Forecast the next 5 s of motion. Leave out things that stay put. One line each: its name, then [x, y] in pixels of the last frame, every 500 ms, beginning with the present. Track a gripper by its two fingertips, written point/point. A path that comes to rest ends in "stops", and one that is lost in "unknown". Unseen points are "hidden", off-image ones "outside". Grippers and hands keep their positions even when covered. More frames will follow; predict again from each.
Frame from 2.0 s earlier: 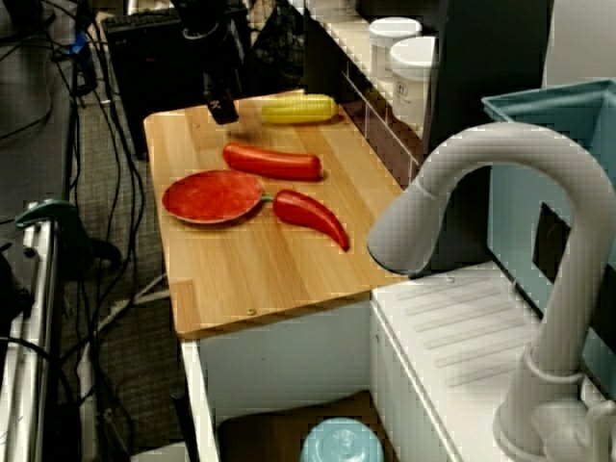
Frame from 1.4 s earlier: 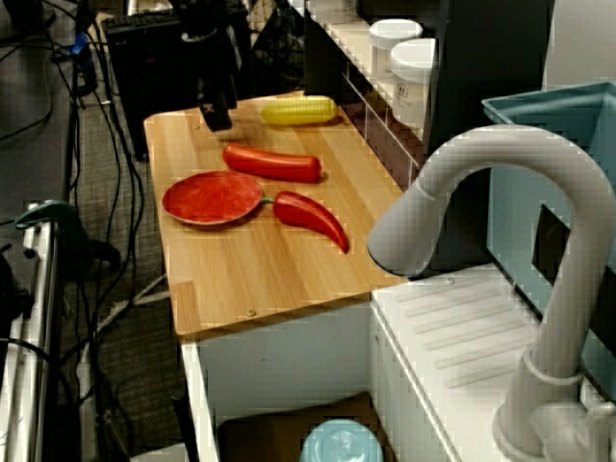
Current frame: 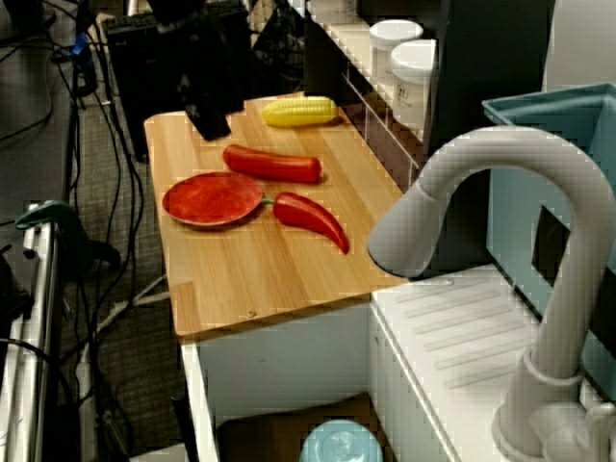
red sausage: [272, 163] [273, 163] [273, 164] [270, 153] [264, 133] [249, 98] [235, 63] [226, 35] [238, 42] [227, 37] [222, 37]
red plate: [213, 197] [213, 194] [213, 191] [221, 191] [235, 193] stops
black robot gripper: [217, 137]/[232, 110] [232, 154]/[245, 126] [248, 171]/[258, 142] [252, 166]/[260, 138] [248, 145]/[255, 122] [233, 110]/[242, 87] [218, 74]/[229, 51] [209, 45]/[220, 25] [219, 52]/[233, 30] [207, 48]/[221, 25] [200, 49]/[215, 25]

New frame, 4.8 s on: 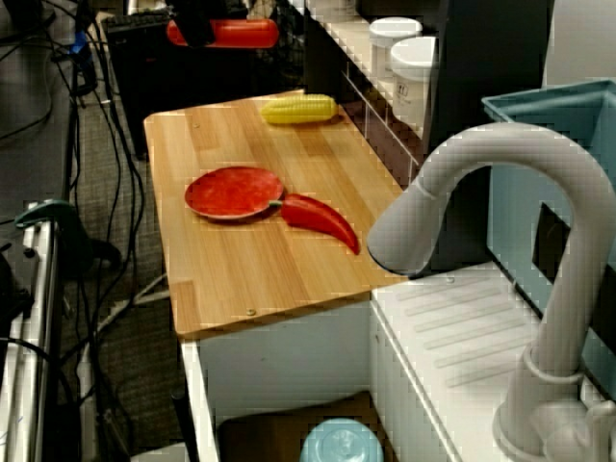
red sausage: [222, 34] [223, 45] [229, 67] [235, 99] [246, 133] [242, 172] [239, 207] [239, 239] [246, 242] [251, 245] [251, 246]
black robot gripper: [201, 45]/[216, 21] [200, 58]/[215, 32] [204, 81]/[221, 54] [208, 114]/[227, 85] [216, 148]/[240, 118] [206, 186]/[235, 157] [203, 220]/[230, 192] [204, 252]/[228, 223] [212, 255]/[235, 227] [220, 256]/[242, 228] [222, 255]/[247, 223]

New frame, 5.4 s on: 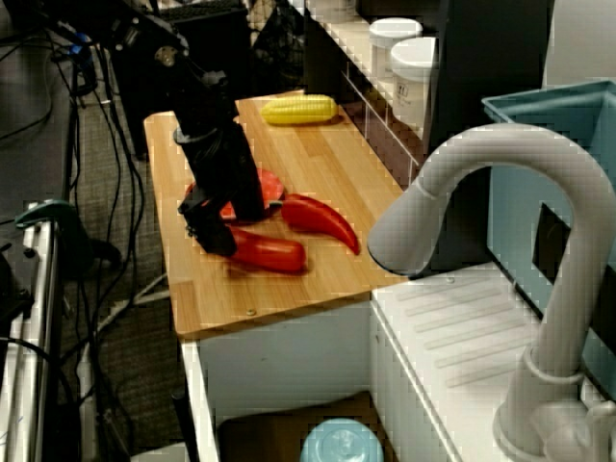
black robot gripper: [223, 253]/[251, 218] [222, 197]/[250, 166] [221, 145]/[249, 119] [225, 102]/[251, 79] [231, 62]/[255, 42] [231, 57]/[253, 38] [229, 54]/[253, 36] [226, 50]/[252, 31] [229, 41]/[252, 24] [233, 37]/[251, 20] [237, 52]/[253, 34]

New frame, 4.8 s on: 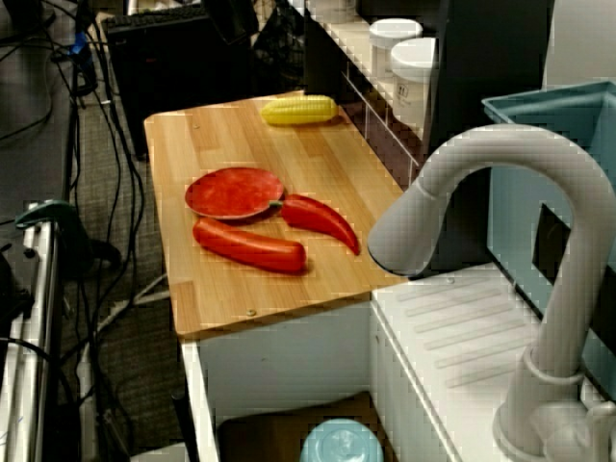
red chili pepper: [319, 218] [319, 218] [319, 218] [319, 218] [319, 218] [311, 214] [304, 209] [296, 205] [284, 167] [271, 120] [256, 89]
black robot gripper: [237, 40]/[252, 24] [238, 68]/[255, 49] [237, 111]/[262, 90] [260, 162]/[284, 139] [290, 213]/[311, 185] [282, 211]/[302, 185] [275, 210]/[294, 186] [268, 208]/[286, 187] [256, 171]/[274, 150] [242, 125]/[261, 103] [227, 93]/[248, 71]

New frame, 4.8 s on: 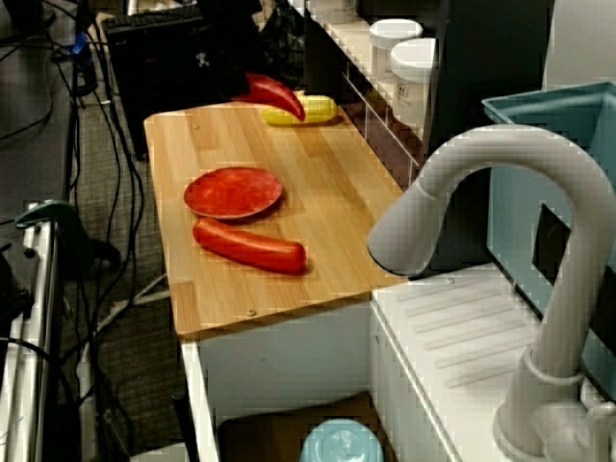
red chili pepper: [263, 92] [246, 83] [231, 105] [227, 130] [224, 155] [227, 168] [231, 173] [225, 183] stops
black robot gripper: [234, 97]/[253, 75] [217, 86]/[240, 64] [202, 106]/[228, 84] [199, 130]/[224, 109] [197, 153]/[220, 134] [197, 167]/[222, 146] [197, 171]/[225, 147] [206, 146]/[231, 123] [222, 136]/[238, 112] [262, 133]/[267, 107] [282, 115]/[283, 90]

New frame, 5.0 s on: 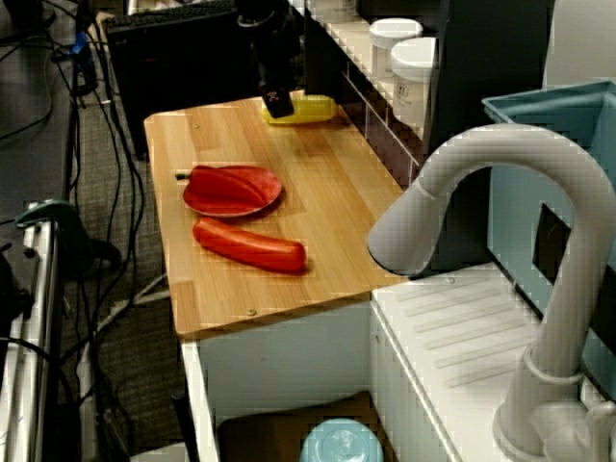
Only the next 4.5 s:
yellow corn cob: [299, 110] [299, 110] [299, 110] [299, 110] [293, 110] [271, 111] [250, 111] [230, 113] [210, 116] [191, 119]
black robot gripper: [282, 115]/[283, 90] [283, 112]/[284, 88] [287, 115]/[287, 90] [292, 125]/[292, 100] [286, 124]/[286, 102] [264, 125]/[265, 102] [242, 125]/[243, 103] [221, 127]/[223, 104] [200, 129]/[203, 107] [180, 131]/[184, 109]

